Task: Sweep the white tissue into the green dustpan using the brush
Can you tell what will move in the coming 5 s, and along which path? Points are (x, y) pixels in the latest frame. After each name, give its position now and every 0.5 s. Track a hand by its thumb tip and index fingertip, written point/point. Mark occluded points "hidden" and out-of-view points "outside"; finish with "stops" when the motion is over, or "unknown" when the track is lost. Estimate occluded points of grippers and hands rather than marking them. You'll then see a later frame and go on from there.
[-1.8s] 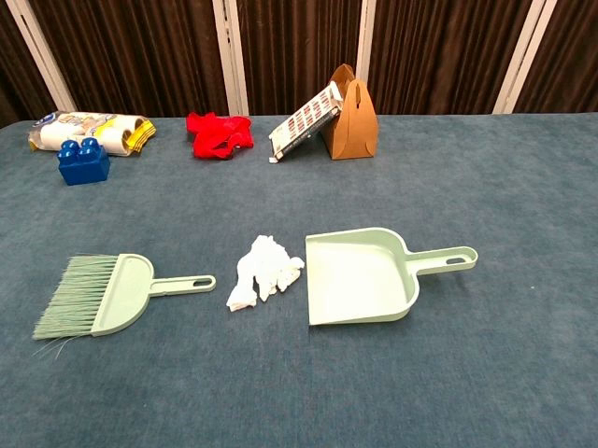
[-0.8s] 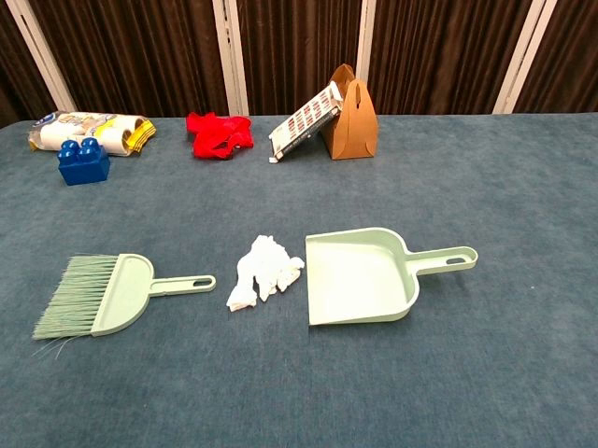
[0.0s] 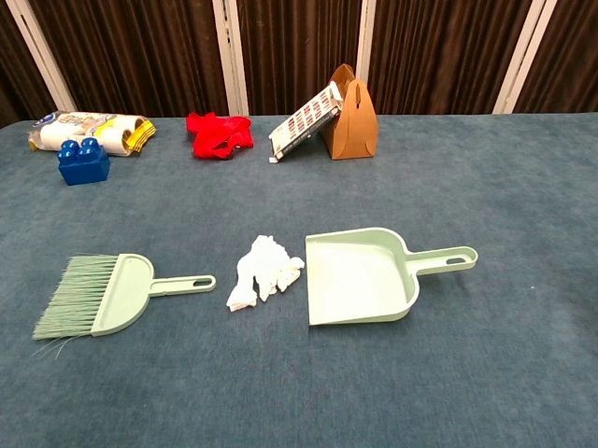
green dustpan: (371, 275) (371, 275) (371, 275) (368, 276) (363, 275) (363, 275) (363, 275) (364, 273) (370, 268) (381, 253) (383, 253)
left robot hand: outside outside outside outside outside outside outside outside outside (57, 252)/(72, 221) (104, 277)/(118, 249)
right robot hand: outside outside (506, 276)/(489, 244) (481, 276)/(465, 245) (464, 281)/(451, 249) (442, 277)/(429, 248) (441, 275)/(428, 251) (439, 268)/(428, 246) (443, 260)/(432, 240) (454, 251)/(444, 232) (455, 247)/(444, 229)

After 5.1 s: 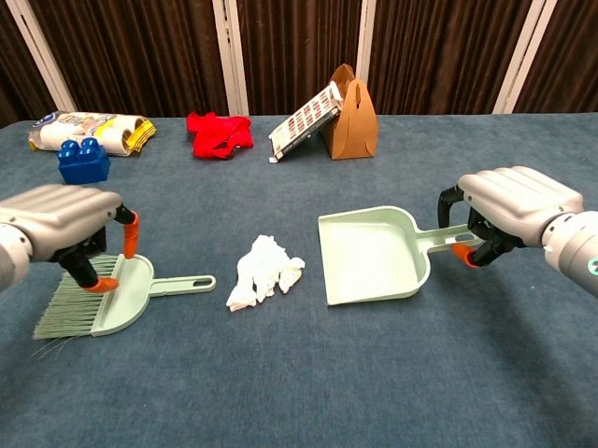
green hand brush: (110, 294) (110, 294) (110, 294) (109, 295) (163, 267) (209, 262) (255, 259) (285, 257) (320, 251) (324, 223) (295, 169)
green dustpan: (383, 254) (383, 253) (388, 255) (392, 252) (383, 258) (394, 247) (400, 247) (389, 254) (393, 259) (395, 256) (391, 263)
crumpled white tissue: (264, 272) (264, 272) (264, 272) (264, 272) (264, 272) (264, 272) (268, 271) hidden hidden (306, 264) (309, 275)
left robot hand: (116, 284)/(129, 256) (156, 295)/(166, 267) (168, 294)/(177, 274) (168, 299)/(174, 281) (209, 261)/(214, 239) (253, 253)/(257, 229) (300, 248)/(301, 224) (332, 249)/(331, 224) (368, 242)/(366, 217) (362, 203)/(360, 176) (322, 144)/(320, 115)
right robot hand: (455, 246)/(444, 229) (455, 246)/(445, 229) (460, 246)/(448, 229) (464, 248)/(453, 229) (454, 248)/(442, 230) (466, 237)/(454, 218) (470, 232)/(456, 213) (459, 238)/(445, 219) (462, 238)/(446, 220) (466, 238)/(451, 219) (462, 240)/(446, 222)

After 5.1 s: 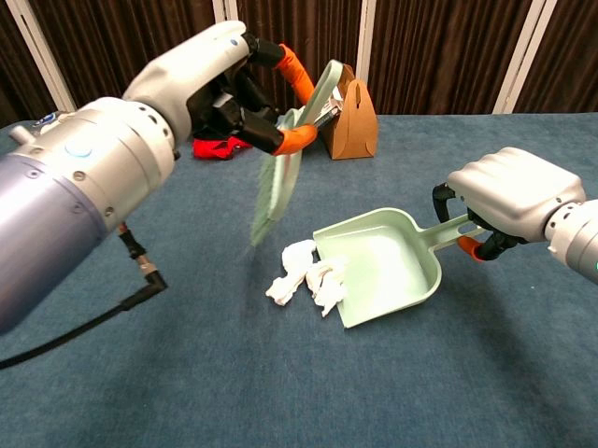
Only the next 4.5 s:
green hand brush: (288, 157) (242, 215) (311, 242) (394, 217) (394, 156) (298, 113) (226, 116) (156, 164) (162, 262) (162, 263)
green dustpan: (390, 265) (387, 266) (397, 266) (402, 261) (404, 262) (402, 264) stops
crumpled white tissue: (309, 277) (308, 277) (329, 277) (391, 271) stops
left robot hand: (313, 132)/(311, 103) (266, 194)/(268, 166) (342, 224)/(343, 196) (424, 199)/(422, 170) (421, 139)/(419, 108) (316, 91)/(314, 57) (243, 98)/(255, 72) (142, 145)/(176, 116) (99, 207)/(195, 124) (89, 189)/(166, 73)
right robot hand: (461, 241)/(445, 222) (459, 245)/(444, 228) (468, 245)/(452, 227) (473, 242)/(458, 223) (475, 238)/(459, 220) (477, 245)/(459, 226) (493, 245)/(446, 189) (509, 231)/(461, 173) (514, 226)/(467, 166) (524, 222)/(478, 159)

